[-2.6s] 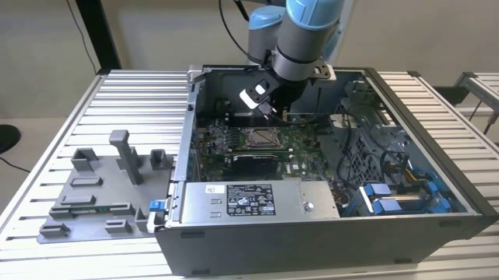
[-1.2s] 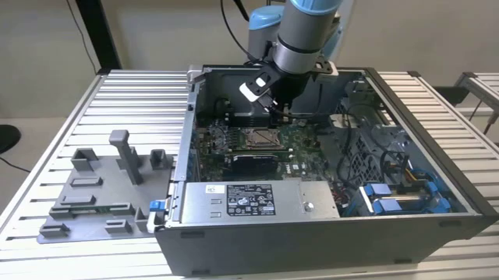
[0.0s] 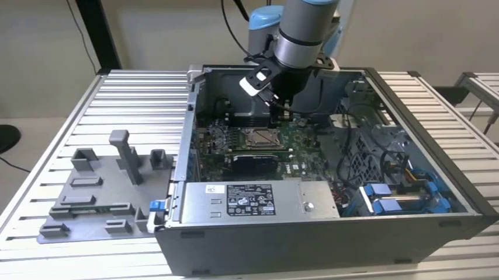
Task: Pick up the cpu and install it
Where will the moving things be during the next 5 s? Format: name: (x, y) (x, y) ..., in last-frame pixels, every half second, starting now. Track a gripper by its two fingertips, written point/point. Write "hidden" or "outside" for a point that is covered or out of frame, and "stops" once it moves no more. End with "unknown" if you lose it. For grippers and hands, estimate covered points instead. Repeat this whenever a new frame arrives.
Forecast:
gripper: (271, 127)/(271, 127) (271, 127)/(271, 127) (271, 127)/(271, 127) (270, 127)/(270, 127) (267, 127)/(267, 127) (266, 129)/(266, 129) (266, 129)/(266, 129) (266, 129)/(266, 129) (265, 130)/(265, 130) stops

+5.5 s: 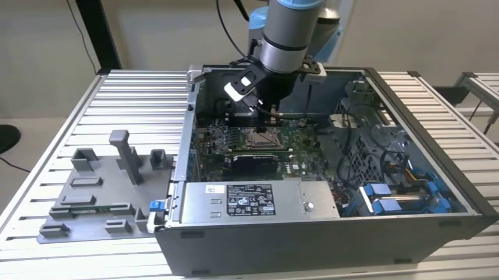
thin metal CPU socket lever: (270, 123) (269, 123) (268, 124) (267, 125) (265, 126) (264, 126) (263, 127) stops
gripper: (260, 131)/(260, 131) (259, 132)/(259, 132) (258, 133)/(258, 133) (257, 134)/(257, 134) (255, 136)/(255, 136) (255, 138)/(255, 138) (252, 138)/(252, 138) (251, 138)/(251, 138) (249, 139)/(249, 139) stops

